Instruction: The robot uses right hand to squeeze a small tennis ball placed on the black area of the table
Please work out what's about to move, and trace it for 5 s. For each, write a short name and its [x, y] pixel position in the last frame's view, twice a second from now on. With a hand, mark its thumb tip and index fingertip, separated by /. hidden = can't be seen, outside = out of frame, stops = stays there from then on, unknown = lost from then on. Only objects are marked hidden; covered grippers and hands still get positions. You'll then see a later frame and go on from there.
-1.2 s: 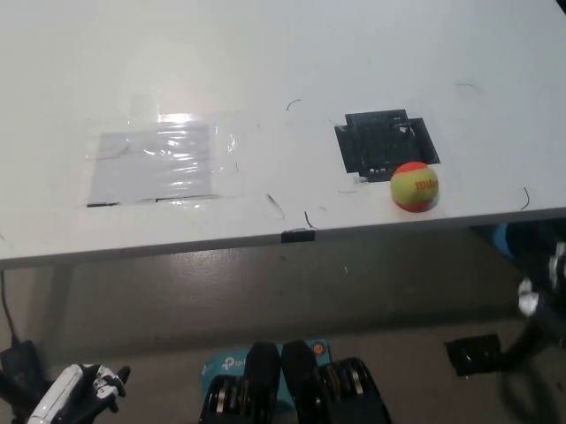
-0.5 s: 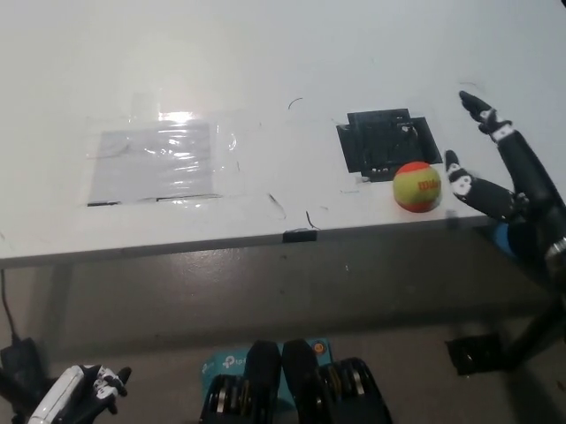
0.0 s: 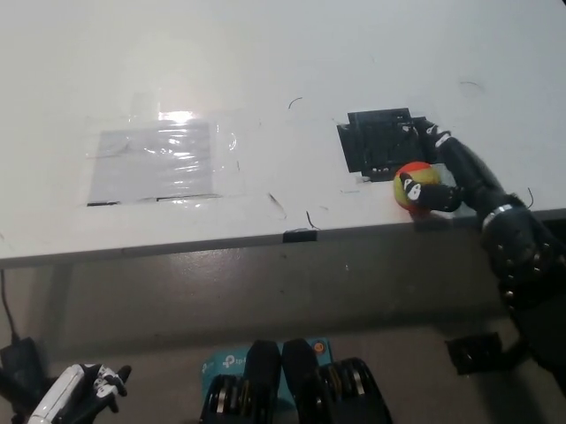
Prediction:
yellow and orange tennis ball: [416, 186] [405, 183] [395, 186] [406, 194] [424, 187] [450, 140] [457, 123] [449, 152] [446, 155] [431, 147] [408, 167]
right robot hand: [403, 175]/[416, 121] [379, 176]/[401, 133] [369, 173]/[387, 152] [379, 178]/[387, 171] [396, 172]/[404, 165] [421, 125]/[430, 120] [431, 93]/[437, 99] [422, 123]/[431, 128] [416, 131]/[425, 133] [399, 141]/[410, 120] [371, 170]/[397, 122]
left robot hand: [128, 368]/[124, 392] [130, 365]/[128, 385] [133, 359]/[132, 379] [133, 370]/[131, 389] [130, 383]/[128, 405] [128, 387]/[124, 409] [124, 388]/[120, 411] stops

